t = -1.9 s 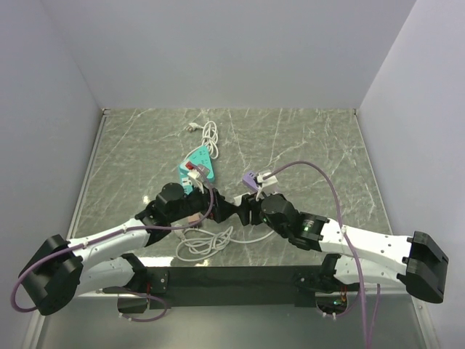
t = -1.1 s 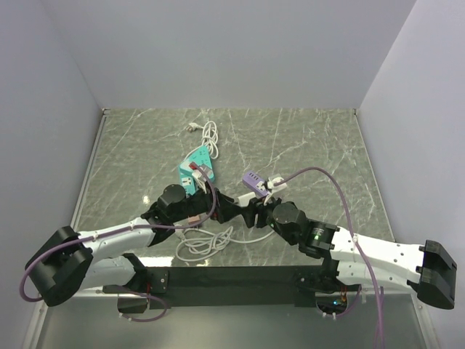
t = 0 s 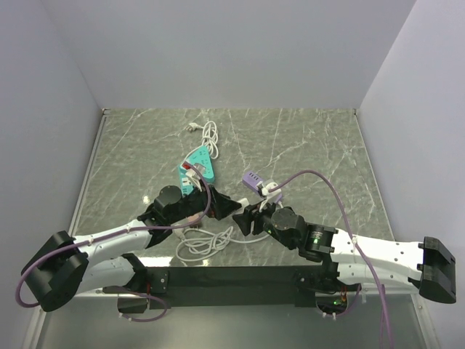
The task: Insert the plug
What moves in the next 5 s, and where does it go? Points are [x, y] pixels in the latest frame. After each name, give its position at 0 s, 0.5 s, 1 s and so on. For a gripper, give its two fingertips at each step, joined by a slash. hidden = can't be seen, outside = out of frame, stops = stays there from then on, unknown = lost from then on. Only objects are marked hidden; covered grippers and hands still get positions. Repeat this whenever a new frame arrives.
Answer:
white plug adapter: [243, 206] [241, 204] [243, 203] [226, 197] [224, 206] [226, 210] [226, 211] [227, 211] [229, 209] [244, 196] [270, 196]
robot's left gripper: [229, 198]/[240, 204] [233, 202]/[242, 207] [238, 202]/[242, 205] [220, 193]/[223, 195] [222, 200]/[222, 205] [226, 205]/[226, 211] [227, 206]/[226, 212] [226, 205]/[226, 211] [227, 205]/[227, 212] [229, 187]/[235, 206] [239, 156]/[256, 163]
robot's right gripper: [233, 216]/[247, 208] [233, 214]/[247, 206] [233, 213]/[247, 205] [237, 197]/[253, 186] [230, 206]/[238, 191] [226, 215]/[228, 202] [227, 216]/[227, 207] [227, 220]/[228, 211] [228, 218]/[228, 211] [244, 198]/[249, 194] [268, 198]/[275, 199]

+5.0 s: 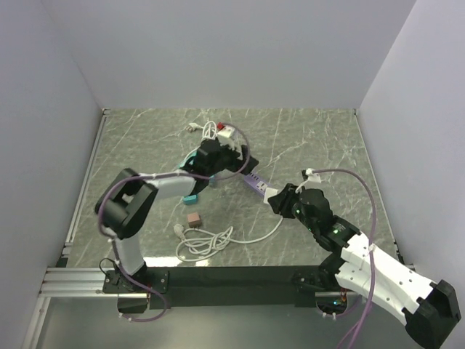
white plug adapter: [272, 196] [285, 200] [286, 202] [281, 204] [278, 193] hidden hidden [264, 223] stops
purple power strip: [263, 188] [264, 190] [260, 194] [254, 212] [250, 219] [251, 219] [253, 217] [254, 217] [254, 217] stops
robot's left gripper: [240, 155]/[258, 162] [247, 164]/[265, 170] [244, 174]/[259, 179] [240, 193]/[255, 199] [228, 202]/[248, 208] [214, 205]/[235, 210] [219, 205]/[238, 211] [221, 208]/[239, 214] [222, 208]/[240, 214] stops
robot's right gripper: [270, 198]/[277, 200] [283, 202]/[291, 205] [283, 205]/[291, 208] [278, 205]/[286, 208] [275, 194]/[283, 196] [265, 205]/[274, 205] [266, 225]/[276, 224] [260, 224]/[269, 223] [261, 222]/[271, 222] [260, 221]/[270, 221] [258, 223]/[267, 224]

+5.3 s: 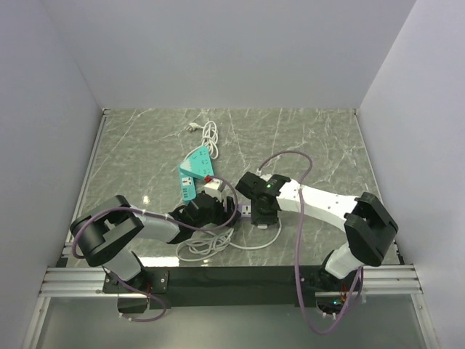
white plug adapter: [262, 222] [262, 214] [265, 213] [269, 217] [272, 216] [273, 218] [265, 213] [247, 223] [245, 237] [243, 241] [248, 242]
robot's left gripper: [224, 208]/[240, 214] [227, 205]/[239, 209] [231, 205]/[238, 207] [232, 205]/[238, 207] [233, 205]/[238, 207] [234, 206]/[238, 207] [227, 204]/[236, 208] [231, 206]/[236, 221] [240, 228]/[236, 246] [248, 236]/[244, 251] [251, 242]/[248, 250]
robot's right gripper: [258, 224]/[267, 224] [257, 207]/[266, 207] [259, 215]/[268, 215] [264, 219]/[273, 220] [266, 220]/[275, 221] [266, 224]/[275, 225] [262, 212]/[270, 212] [252, 228]/[257, 224] [250, 245]/[253, 240] [250, 250]/[252, 244] [251, 251]/[254, 245]

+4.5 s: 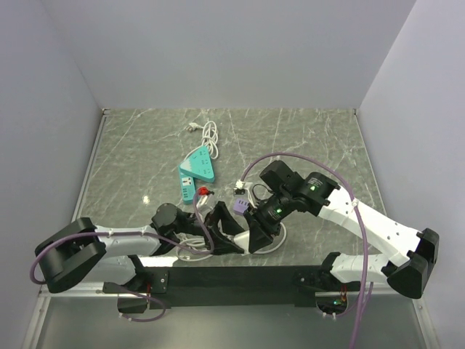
white plug adapter: [243, 241] [248, 242] [252, 247] [251, 252] [249, 253] [249, 254] [248, 256] [247, 260] [247, 260] [251, 247] [262, 230]
robot's left gripper: [249, 236]/[244, 251] [251, 242]/[248, 250] [252, 244]/[250, 250] [250, 253]/[248, 258] [247, 251]/[244, 258] [248, 253]/[245, 259] [248, 254]/[245, 261] [247, 258]/[243, 265] [247, 258]/[244, 264] [250, 233]/[246, 252] [233, 199]/[241, 213]
robot's right gripper: [250, 251]/[252, 245] [251, 250]/[254, 244] [251, 249]/[254, 243] [243, 227]/[249, 215] [246, 245]/[250, 234] [247, 253]/[249, 244] [244, 258]/[246, 250] [243, 261]/[244, 255] [242, 260]/[245, 254] [243, 243]/[248, 238] [259, 226]/[267, 224]

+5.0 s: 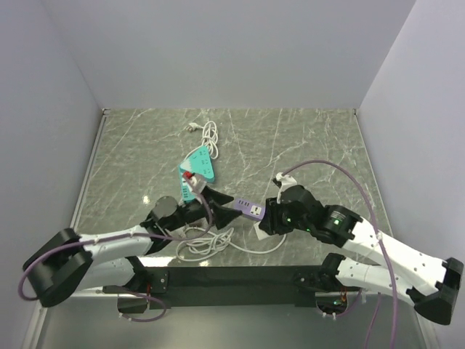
white plug adapter: [263, 229] [267, 223] [272, 222] [273, 222] [272, 221] [271, 221] [272, 221] [272, 221] [272, 222] [272, 220] [275, 214]
robot's left gripper: [233, 198]/[241, 211] [235, 194]/[245, 199] [234, 197]/[245, 202] [235, 200]/[245, 204] [235, 202]/[244, 206] [235, 204]/[242, 207] stops
robot's right gripper: [260, 225]/[268, 223] [263, 216]/[272, 215] [267, 213]/[276, 213] [269, 214]/[278, 214] [268, 213]/[277, 213] [269, 212]/[278, 215] [270, 212]/[279, 214] [270, 213]/[279, 215] [269, 216]/[278, 217] [270, 212]/[279, 214] [270, 202]/[279, 204]

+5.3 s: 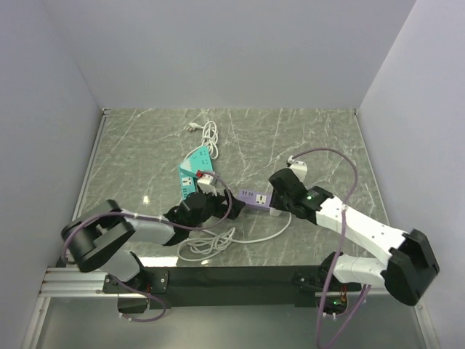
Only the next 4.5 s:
robot's left gripper: [226, 198]/[244, 203] [215, 191]/[236, 195] [215, 191]/[237, 194] [216, 187]/[236, 191] [222, 187]/[241, 192] [226, 188]/[245, 193] [227, 187]/[246, 192] [235, 189]/[252, 194] stops
robot's right gripper: [273, 200]/[283, 201] [275, 198]/[285, 199] [270, 202]/[279, 203] [268, 198]/[277, 200] [272, 194]/[281, 197] [271, 196]/[280, 198] [271, 196]/[280, 199] [268, 196]/[277, 198] [267, 198]/[276, 200] [260, 200]/[282, 205]

